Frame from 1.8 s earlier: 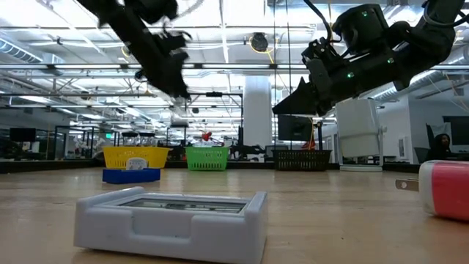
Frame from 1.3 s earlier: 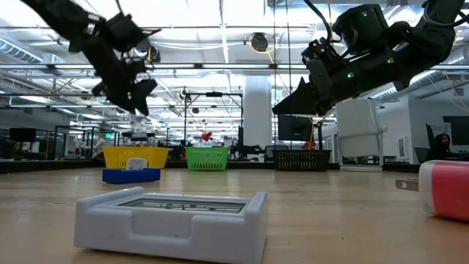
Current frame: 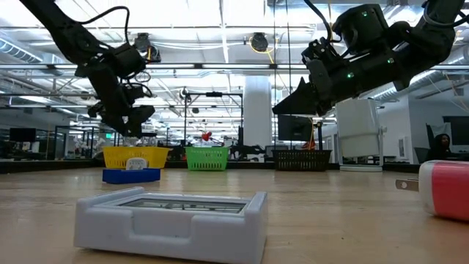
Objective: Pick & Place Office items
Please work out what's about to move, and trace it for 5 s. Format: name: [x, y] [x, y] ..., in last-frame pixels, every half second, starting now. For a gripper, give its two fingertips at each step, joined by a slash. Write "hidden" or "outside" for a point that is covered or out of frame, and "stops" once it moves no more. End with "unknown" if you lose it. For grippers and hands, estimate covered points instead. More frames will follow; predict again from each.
robot's left gripper: [130, 136]/[141, 138] [129, 139]/[144, 142] [129, 119]/[146, 121] [146, 102]/[149, 101] [152, 99]/[152, 99] [144, 113]/[143, 112] [150, 121]/[150, 121] [155, 118]/[154, 117] stops
robot's right gripper: [273, 110]/[273, 110] [273, 110]/[273, 110] [273, 110]/[273, 110] [273, 110]/[273, 110] [272, 108]/[273, 108] [277, 109]/[277, 109] [334, 120]/[335, 120] outside outside outside [349, 134]/[352, 133]

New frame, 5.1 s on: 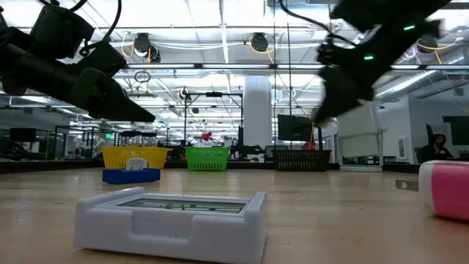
small pale charger: [320, 120] [288, 123] [291, 148] hidden hidden hidden hidden hidden hidden hidden hidden
robot's left gripper: [155, 118]/[154, 118] [155, 118]/[154, 118] [155, 118]/[154, 118] [155, 118]/[154, 118] [155, 118]/[154, 117] [155, 118]/[154, 117] [155, 118]/[154, 117] [163, 98]/[163, 97] [165, 91]/[164, 91] [163, 96]/[163, 96] [162, 101]/[162, 101]
robot's right gripper: [317, 123]/[322, 122] [283, 125]/[290, 124] [288, 150]/[293, 147] [287, 150]/[293, 147] [294, 158]/[301, 155] [289, 150]/[299, 147] [297, 117]/[299, 117] [314, 105]/[314, 105] [397, 68]/[397, 68] outside outside

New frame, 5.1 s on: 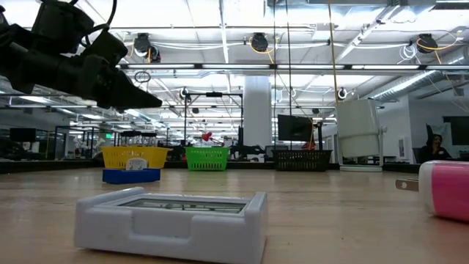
robot's left gripper: [161, 102]/[161, 102] [160, 106]/[160, 106] [160, 107]/[160, 106] [160, 107]/[160, 107] [159, 109]/[159, 108] [159, 109]/[159, 108] [159, 109]/[159, 109] stops

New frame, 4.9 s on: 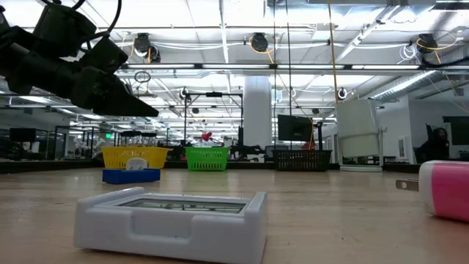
black stapler: hidden hidden [295, 161] [257, 168] [257, 170] [257, 171] [258, 170] [250, 145] [227, 119] [214, 132] [213, 138]
robot's right gripper: outside outside [299, 148]/[305, 150] [243, 167]/[248, 164] [256, 156]/[265, 153] [258, 170]/[266, 168] [256, 177]/[261, 176] [249, 148]/[255, 148] [216, 103]/[222, 104] [209, 135]/[214, 135] [210, 142]/[216, 143]

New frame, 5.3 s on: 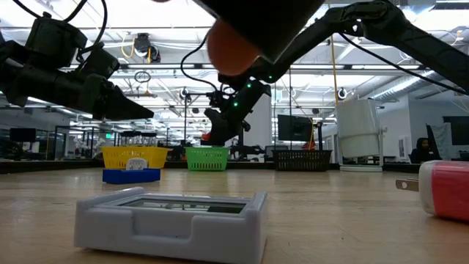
purple charger: hidden hidden hidden hidden hidden hidden hidden hidden [1, 166] [0, 166] [169, 93]
robot's left gripper: [154, 114]/[153, 114] [153, 115]/[153, 115] [151, 120]/[151, 120] [155, 111]/[154, 111] [126, 96]/[125, 95] [13, 116]/[13, 114] outside outside outside outside [171, 101]/[172, 104]
robot's right gripper: [209, 142]/[216, 143] [207, 128]/[213, 129] [206, 107]/[206, 107] [259, 77]/[259, 77] [280, 69]/[280, 69] [281, 70]/[281, 70] stops

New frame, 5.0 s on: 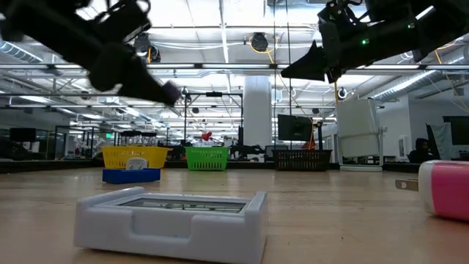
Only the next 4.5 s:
purple charger: [169, 93] [218, 114] [222, 118] [226, 120] [229, 120] [231, 122] [271, 130] [290, 142] hidden hidden
robot's left gripper: [171, 101]/[172, 104] [219, 114]/[223, 121] [228, 120]/[232, 127] [228, 119]/[232, 127] [230, 117]/[235, 124] [225, 110]/[232, 119] [202, 107]/[207, 109] [199, 110]/[201, 110] [199, 110]/[200, 111] [201, 106]/[202, 107]
robot's right gripper: [281, 73]/[281, 73] [265, 105]/[270, 110] [236, 110]/[249, 124] [222, 110]/[236, 124] [219, 112]/[230, 125] [222, 117]/[228, 123] [261, 128]/[269, 129] [283, 137]/[291, 138] [281, 144]/[294, 143] [268, 129]/[271, 129]

